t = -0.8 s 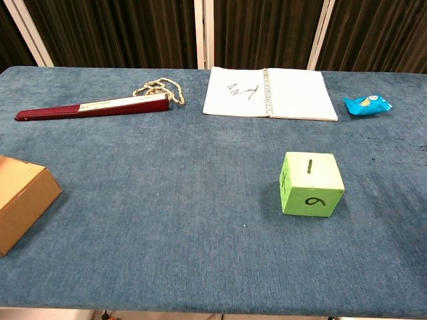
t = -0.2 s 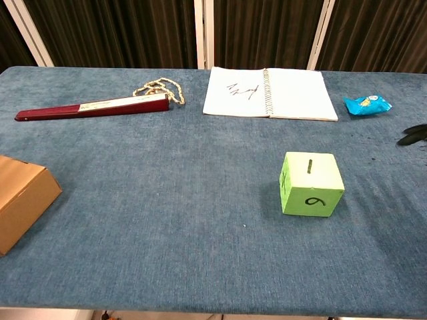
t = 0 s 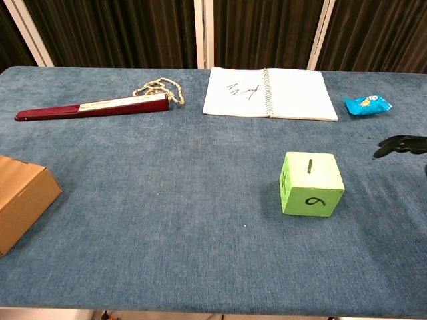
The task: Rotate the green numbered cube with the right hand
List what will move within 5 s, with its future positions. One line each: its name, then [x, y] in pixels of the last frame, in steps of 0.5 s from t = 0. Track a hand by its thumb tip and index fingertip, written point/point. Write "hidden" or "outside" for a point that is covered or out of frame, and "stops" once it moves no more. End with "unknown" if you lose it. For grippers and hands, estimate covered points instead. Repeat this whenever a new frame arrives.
green numbered cube: [310, 184] [310, 184] [288, 187] [268, 190] [254, 191] [251, 191] [258, 195] [268, 205] [268, 212] stops
silver and black robot hand: [426, 167]/[374, 157] [392, 162]/[348, 167] [339, 158]/[300, 161] [291, 156]/[255, 161] [261, 151]/[227, 164] [243, 143]/[221, 166] [234, 144]/[228, 176] [231, 160]/[238, 199] [228, 178]/[239, 218] [244, 166]/[239, 176] [275, 128]/[234, 76]

